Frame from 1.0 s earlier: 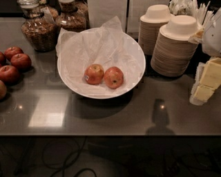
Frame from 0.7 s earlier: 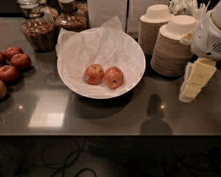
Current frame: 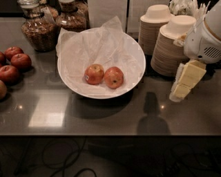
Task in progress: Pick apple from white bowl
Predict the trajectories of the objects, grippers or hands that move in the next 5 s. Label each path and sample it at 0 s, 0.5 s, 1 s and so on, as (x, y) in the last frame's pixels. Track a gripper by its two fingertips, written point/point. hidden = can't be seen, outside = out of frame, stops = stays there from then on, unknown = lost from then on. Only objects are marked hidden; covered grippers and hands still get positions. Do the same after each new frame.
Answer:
robot gripper with yellow fingers: (175, 100)/(174, 43) (151, 96)/(152, 43) (133, 92)/(135, 43) (128, 91)/(129, 46) (122, 90)/(124, 50) (118, 89)/(119, 53) (117, 90)/(117, 56) (115, 90)/(115, 59) (115, 91)/(114, 62) (114, 91)/(113, 65) (113, 88)/(112, 68)

